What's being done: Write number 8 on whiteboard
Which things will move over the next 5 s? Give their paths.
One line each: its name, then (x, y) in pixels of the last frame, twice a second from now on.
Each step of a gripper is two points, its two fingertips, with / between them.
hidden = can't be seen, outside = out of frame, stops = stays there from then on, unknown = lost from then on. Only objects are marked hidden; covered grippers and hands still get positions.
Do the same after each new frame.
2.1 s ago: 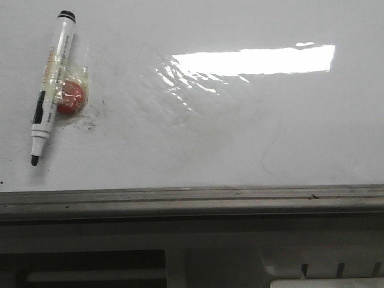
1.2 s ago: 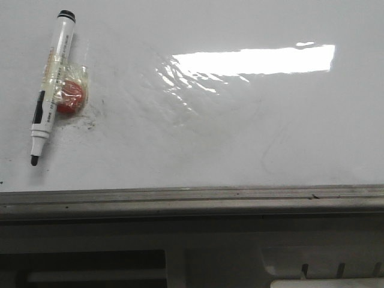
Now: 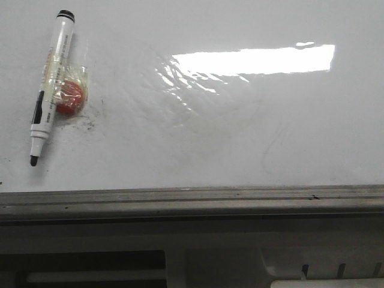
white marker with taped red magnet: (53, 88) (53, 88) (53, 88) (53, 88) (55, 87) (59, 87) (63, 87) (87, 75) (117, 59) (130, 53) (128, 28)
left gripper: outside outside outside outside outside outside (70, 115)/(53, 103) (94, 106)/(74, 88) (126, 95)/(102, 67) (143, 95)/(114, 57) outside
right gripper: outside outside outside outside outside outside outside outside (137, 8)/(201, 14) (130, 45)/(171, 39) outside

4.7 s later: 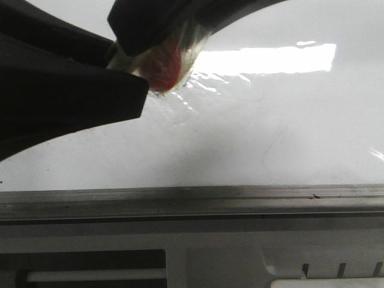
white marker with taped red magnet: (128, 54) (127, 9) (143, 9) (158, 9) (174, 10) (154, 17) (133, 24) (130, 33) (131, 34) (45, 70) (40, 84)
left gripper: (145, 98)/(112, 55) outside outside outside outside outside (137, 62)/(114, 41) (139, 71)/(118, 49) (135, 69)/(117, 52) (54, 104)/(37, 102) (54, 112)/(33, 117)
right gripper: (127, 51)/(157, 44) outside outside outside (171, 11)/(191, 13) (153, 15)/(177, 16) (135, 19)/(163, 19) (135, 27)/(165, 25) (108, 26)/(173, 29) (107, 27)/(187, 28) (107, 27)/(187, 28)

